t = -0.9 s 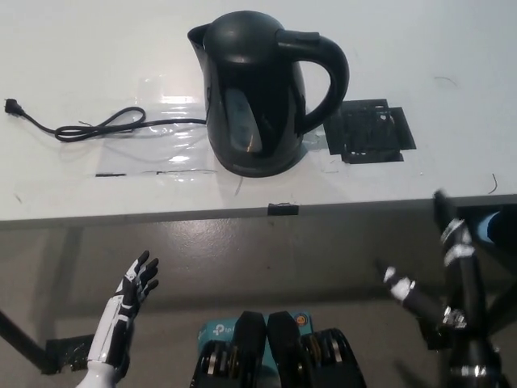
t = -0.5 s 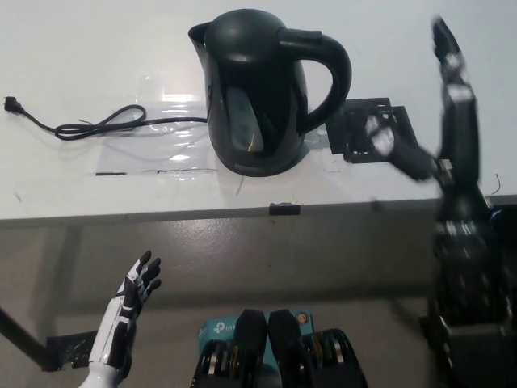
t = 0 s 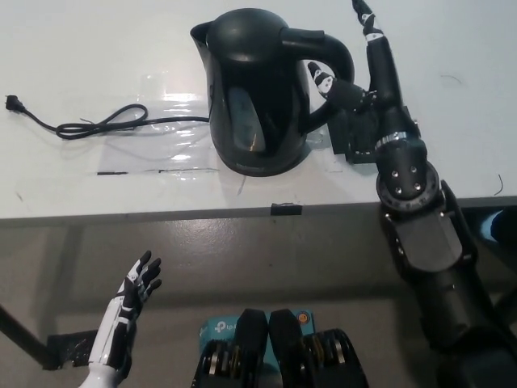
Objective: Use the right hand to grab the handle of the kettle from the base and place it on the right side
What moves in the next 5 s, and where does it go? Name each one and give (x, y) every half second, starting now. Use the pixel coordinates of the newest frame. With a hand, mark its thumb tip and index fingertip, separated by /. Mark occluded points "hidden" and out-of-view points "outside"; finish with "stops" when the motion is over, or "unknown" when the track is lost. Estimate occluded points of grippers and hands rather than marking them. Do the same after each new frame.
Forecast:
black electric kettle: (263, 91) (263, 91) (263, 91) (263, 91) (274, 77) (312, 32) (366, 7) (395, 54) (387, 86) (383, 93) (381, 95)
left robot hand: (150, 251)/(160, 259) (148, 252)/(158, 259) (146, 251)/(157, 259) (143, 251)/(154, 259) (141, 251)/(152, 259) stops
right robot hand: (310, 63)/(354, 0) (313, 80)/(352, 15) (307, 65)/(342, 2) (319, 57)/(346, 1) (334, 34)/(358, 0) (346, 6)/(373, 0) outside (462, 26)/(488, 6) (448, 56)/(490, 17) (435, 76)/(481, 20) (441, 85)/(491, 22)

